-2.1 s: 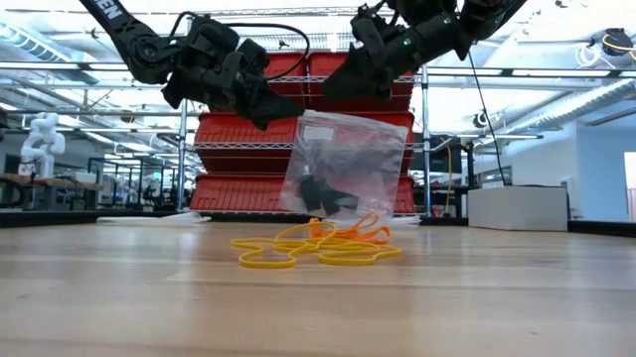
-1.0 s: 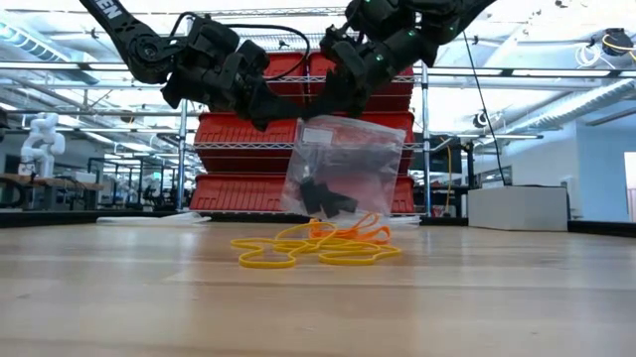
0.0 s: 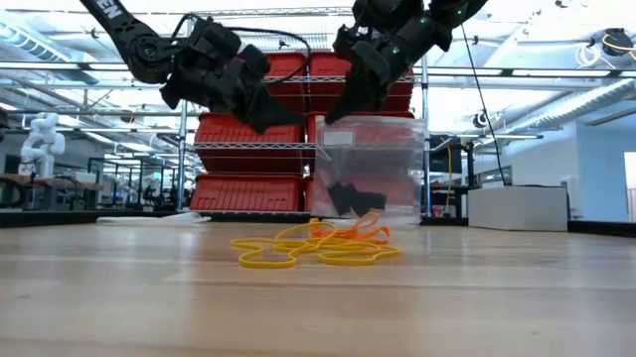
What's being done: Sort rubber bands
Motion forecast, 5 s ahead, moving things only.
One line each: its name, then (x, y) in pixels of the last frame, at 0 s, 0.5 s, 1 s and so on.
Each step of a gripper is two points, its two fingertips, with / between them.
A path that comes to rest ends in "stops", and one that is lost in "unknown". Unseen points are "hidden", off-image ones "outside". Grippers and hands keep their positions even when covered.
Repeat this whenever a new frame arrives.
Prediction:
clear zip bag with black bands: (369, 169) (366, 168) (365, 168) (366, 168) (370, 165) (371, 165) (370, 171) (371, 168) (372, 166) (361, 178) (358, 182)
robot's left gripper: (301, 120)/(301, 119) (312, 113)/(311, 103) (315, 120)/(314, 114) (320, 118)/(320, 118) (318, 123)/(318, 123) (313, 132)/(313, 132) (310, 137)/(310, 137) (309, 139)/(309, 139) (309, 138)/(309, 138) (301, 152)/(301, 152) (302, 150)/(302, 150)
robot's right gripper: (326, 120)/(326, 120) (322, 115)/(322, 116) (322, 115)/(322, 115) (322, 115)/(322, 116) (328, 118)/(328, 118) (354, 119)/(354, 119) (375, 124)/(375, 124) (399, 126)/(399, 126) (408, 115)/(408, 116) (428, 99)/(429, 101) (401, 138)/(406, 145)

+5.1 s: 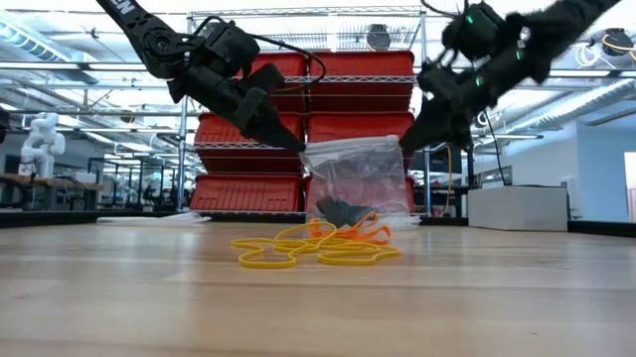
clear zip bag with black bands: (358, 181) (363, 173) (390, 166) (429, 160) (552, 218) (558, 236) stops
clear zip bag with white label: (373, 221) (373, 221) (373, 221) (373, 221) (373, 221) (373, 221) (373, 221) (373, 221) (352, 209) (346, 173) (340, 136)
robot's left gripper: (302, 150)/(302, 150) (306, 143)/(306, 143) (308, 129)/(309, 128) (301, 133)/(302, 130) (299, 136)/(300, 133) (296, 141)/(297, 138) (288, 140)/(289, 135) (283, 140)/(284, 135) (284, 137)/(284, 132) (276, 125)/(276, 124) (292, 105)/(290, 97)
robot's right gripper: (398, 146)/(402, 152) (380, 145)/(382, 150) (412, 99)/(412, 99) (462, 69)/(462, 69) (578, 185)/(578, 185) (535, 120)/(546, 136) (425, 189)/(438, 196) (401, 218)/(414, 226) (382, 189)/(382, 190) (373, 111)/(373, 111) (375, 76)/(375, 76)

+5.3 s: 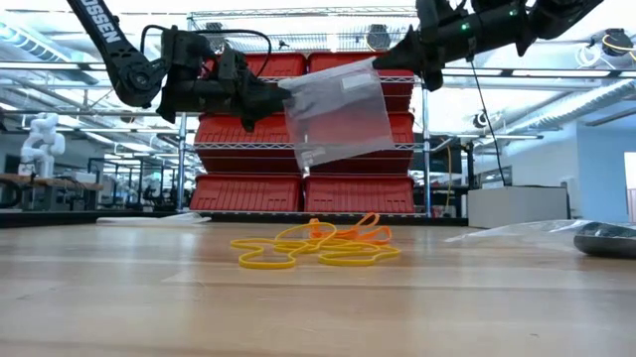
clear zip bag with white label: (337, 114) (337, 133) (336, 151) (336, 170) (338, 172) (338, 172) (336, 174) (333, 175) (331, 175) (329, 176) (326, 177)
robot's left gripper: (293, 103)/(292, 95) (292, 100)/(292, 100) (289, 124)/(289, 124) (295, 130)/(295, 130) (295, 132)/(295, 132) (295, 132)/(295, 132) (295, 133)/(295, 133) (293, 134)/(293, 134) (292, 136)/(292, 136) (290, 140)/(290, 140) (290, 140)/(290, 140)
robot's right gripper: (372, 65)/(372, 65) (374, 75)/(374, 75) (370, 66)/(372, 72) (313, 102)/(316, 107) (294, 114)/(297, 119) (293, 116)/(295, 119) (295, 125)/(296, 126) (320, 129)/(320, 129) (368, 144)/(368, 145) (386, 147)/(387, 148) (334, 131)/(334, 131)

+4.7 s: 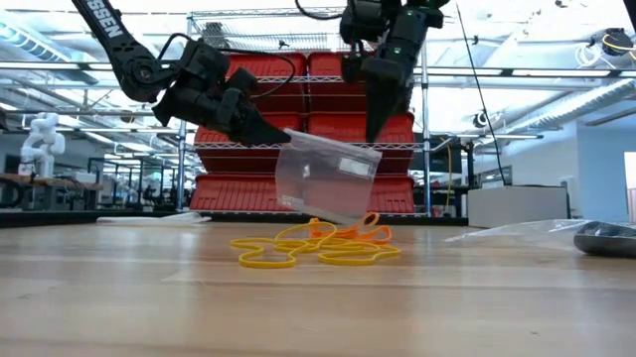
clear zip bag with white label: (327, 177) (326, 177) (313, 178) (310, 180) (320, 182) (314, 184) (313, 185) (315, 185) (314, 185) (311, 184) (306, 175)
robot's left gripper: (290, 140)/(290, 140) (290, 140)/(290, 140) (290, 141)/(290, 141) (288, 145)/(288, 145) (286, 150)/(286, 150) (286, 150)/(286, 150) (285, 154)/(285, 154) (285, 154)/(285, 154) (285, 154)/(285, 154) (285, 154)/(285, 154) (301, 134)/(301, 134)
robot's right gripper: (365, 139)/(367, 142) (327, 139)/(327, 139) (318, 153)/(318, 153) (311, 152)/(311, 152) (314, 147)/(314, 147) (317, 152)/(317, 152) (319, 155)/(319, 155) (316, 153)/(316, 153) (310, 160)/(310, 160) (310, 185)/(310, 185) (282, 165)/(282, 166)

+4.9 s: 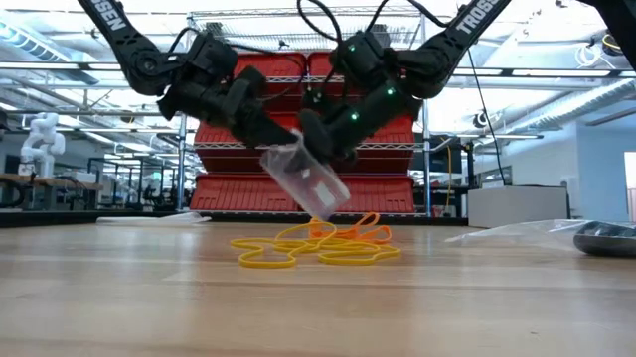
clear zip bag with white label: (305, 177) (312, 171) (319, 172) (327, 173) (331, 175) (325, 179) (324, 180) (326, 180) (327, 179) (330, 176) (332, 175)
orange rubber band: (366, 229) (366, 229) (366, 229) (366, 229) (366, 229) (366, 229) (366, 221) (355, 178) (345, 135) (343, 118) (346, 119)
robot's left gripper: (296, 141)/(296, 141) (304, 129)/(304, 129) (311, 124)/(311, 124) (309, 124)/(309, 124) (300, 136)/(300, 136) (295, 143)/(295, 143) (294, 145)/(294, 145) (294, 145)/(294, 145) (296, 142)/(296, 142) (299, 137)/(299, 137) (301, 133)/(301, 133)
robot's right gripper: (284, 170)/(284, 170) (305, 156)/(305, 156) (308, 150)/(310, 151) (313, 132)/(320, 137) (351, 117)/(352, 125) (390, 208)/(383, 214) (383, 234)/(382, 235) (356, 136)/(356, 136) (350, 107)/(350, 107) stops

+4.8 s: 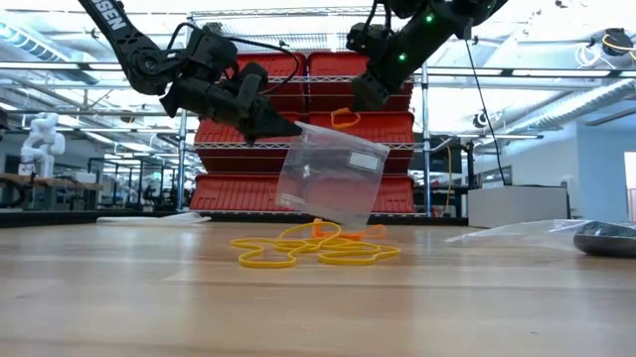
orange rubber band: (345, 118) (348, 120) (347, 123) (342, 123) (339, 138) (338, 145) (339, 147) (335, 148) (331, 150) stops
orange rubber band: (361, 234) (361, 234) (361, 234) (361, 234) (361, 234) (361, 234) (361, 234) (361, 234) (361, 234) (363, 232) (362, 210)
robot's right gripper: (351, 110)/(351, 110) (354, 112)/(354, 112) (350, 118)/(350, 118) (345, 117)/(345, 117) (339, 140)/(339, 140) (335, 146)/(336, 146) (345, 117)/(348, 119) (373, 140)/(371, 151) (371, 193)/(372, 212) (373, 229)/(376, 235) (381, 185)/(381, 185)

